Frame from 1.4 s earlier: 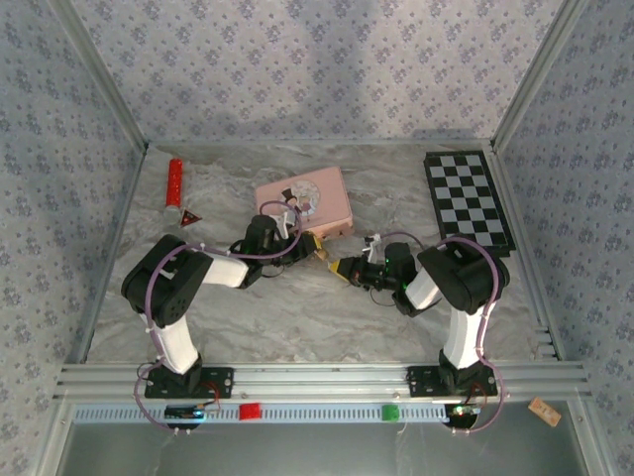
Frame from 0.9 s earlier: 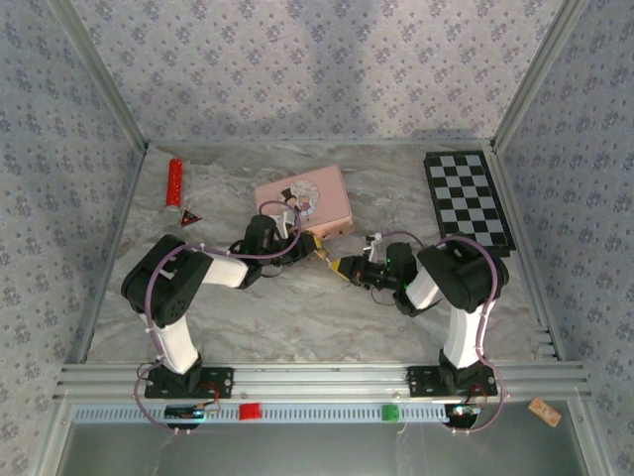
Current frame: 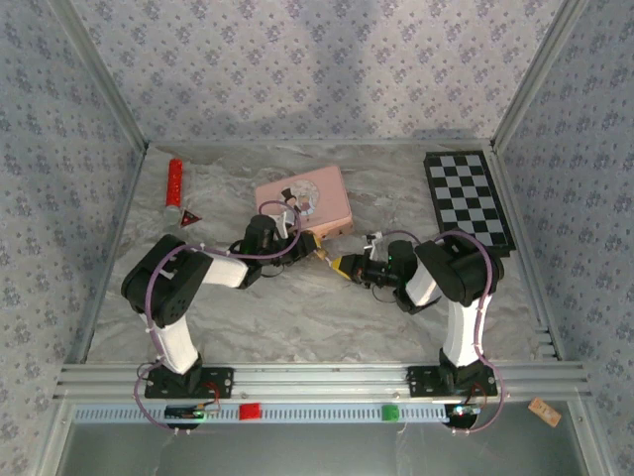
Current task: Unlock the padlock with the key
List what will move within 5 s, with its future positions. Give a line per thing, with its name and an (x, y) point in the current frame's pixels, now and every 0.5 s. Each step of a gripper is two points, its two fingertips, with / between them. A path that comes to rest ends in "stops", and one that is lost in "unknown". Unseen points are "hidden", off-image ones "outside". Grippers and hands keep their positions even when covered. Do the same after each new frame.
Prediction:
robot's right gripper: (333, 263)/(333, 264) (331, 266)/(331, 266) (330, 266)/(330, 266) (330, 265)/(330, 265) (329, 262)/(330, 262) (333, 258)/(333, 258) (332, 258)/(332, 258) (332, 255)/(332, 255) (335, 247)/(335, 247) (333, 249)/(333, 249) (333, 256)/(333, 256)

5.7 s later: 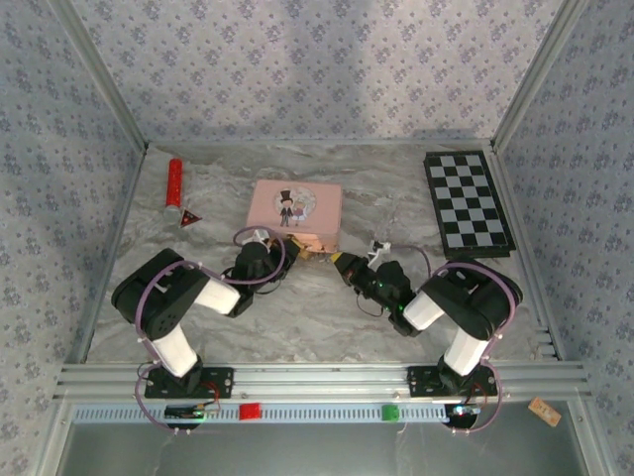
robot's left gripper: (299, 245)/(300, 244) (302, 249)/(302, 248) (306, 249)/(307, 248) stops

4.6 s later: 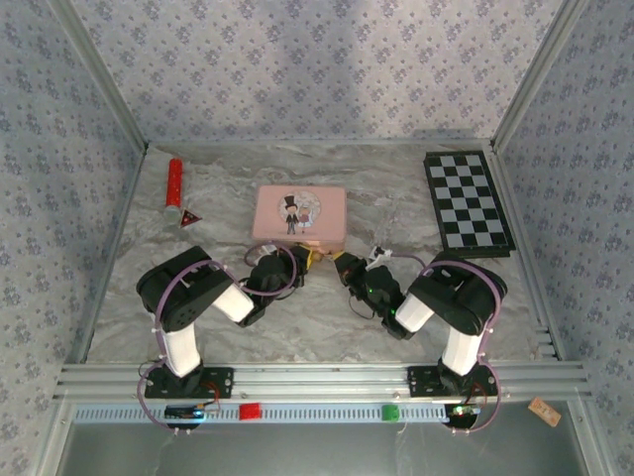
robot's right gripper: (336, 255)/(336, 255) (334, 259)/(334, 259) (332, 259)/(332, 259) (328, 259)/(328, 259) (326, 259)/(326, 259) (323, 255)/(323, 255) (325, 253)/(325, 254) (329, 260)/(333, 266) (329, 258)/(336, 258) (321, 272)/(328, 271) (321, 268)/(322, 268)

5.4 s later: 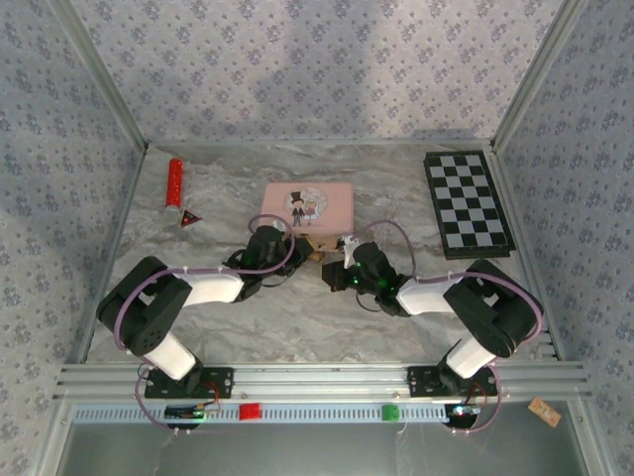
brass padlock: (315, 255) (306, 261) stops
small silver key: (323, 260) (313, 267) stops
robot's left gripper: (313, 248)/(314, 248) (305, 253)/(305, 252) (302, 258)/(303, 257) (304, 255)/(304, 254) (304, 254)/(304, 253) (301, 254)/(302, 253) (300, 253)/(301, 252) (300, 253)/(301, 252) (300, 253)/(300, 251) (301, 252)/(302, 250) (300, 256)/(305, 249)
robot's right gripper: (321, 268)/(323, 267) (323, 265)/(330, 263) (313, 265)/(323, 262) (311, 269)/(320, 267) (313, 273)/(320, 270) (308, 279)/(315, 271) (309, 276)/(314, 269) (309, 272)/(313, 267) stops

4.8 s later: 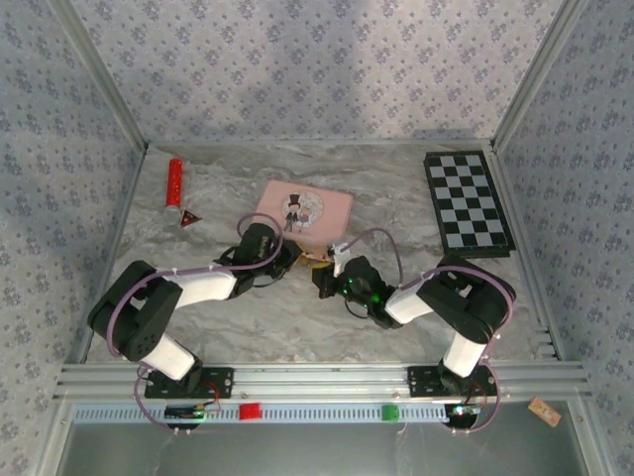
pink case with cartoon couple: (303, 218) (303, 218) (303, 218) (304, 218) (307, 217) (313, 215) (320, 214) (322, 211) stops
brass padlock: (303, 259) (307, 262) (309, 263) (317, 258) (325, 255) (332, 254) (339, 252) stops
small silver key: (311, 265) (312, 270) (314, 272) (324, 264) (332, 260) (339, 259) (345, 259) (348, 260) stops
robot's left gripper: (300, 253)/(302, 250) (296, 257)/(307, 243) (269, 246)/(284, 233) (233, 223)/(254, 213) (256, 226)/(272, 219) (268, 233)/(283, 227) (282, 241)/(297, 236) (284, 242)/(299, 237) (290, 245)/(304, 240) stops
robot's right gripper: (312, 268)/(312, 268) (315, 272)/(315, 272) (317, 274)/(317, 274) (323, 269)/(323, 269) (345, 246)/(346, 246) (343, 247)/(350, 247) (332, 248)/(340, 242) (336, 251)/(340, 247) (337, 242)/(341, 238) stops

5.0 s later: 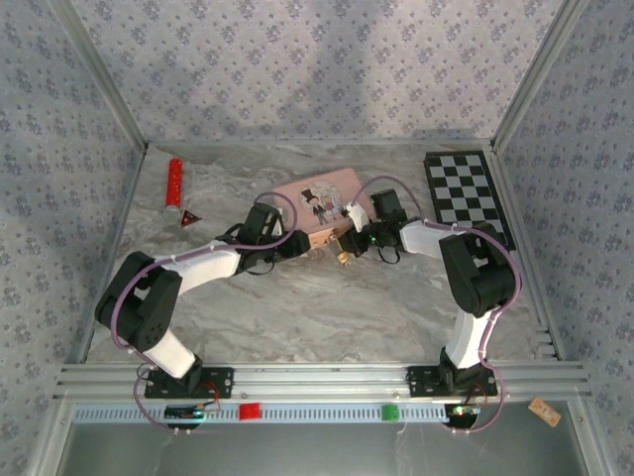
brass padlock: (342, 256) (340, 256) (337, 255) (334, 251) (334, 246) (336, 243) (336, 240) (338, 237) (342, 231) (354, 228) (366, 230)
small silver key: (347, 265) (343, 265) (339, 265) (333, 261) (330, 256) (330, 252) (330, 248) (331, 245) (335, 239) (347, 235) (359, 237)
robot's left gripper: (293, 249)/(307, 244) (290, 249)/(305, 243) (278, 230)/(295, 223) (276, 230)/(292, 223) (278, 229)/(293, 222) (278, 229)/(294, 222) (281, 228)/(296, 221) (281, 228)/(296, 221) (281, 231)/(297, 221) stops
robot's right gripper: (337, 242)/(338, 241) (338, 243)/(338, 243) (340, 241)/(340, 241) (341, 239)/(341, 239) (339, 234)/(339, 234) (341, 231)/(341, 231) (342, 227)/(342, 227) (345, 225)/(345, 225) (353, 220)/(353, 220) (364, 219)/(364, 220) (376, 221)/(376, 221)

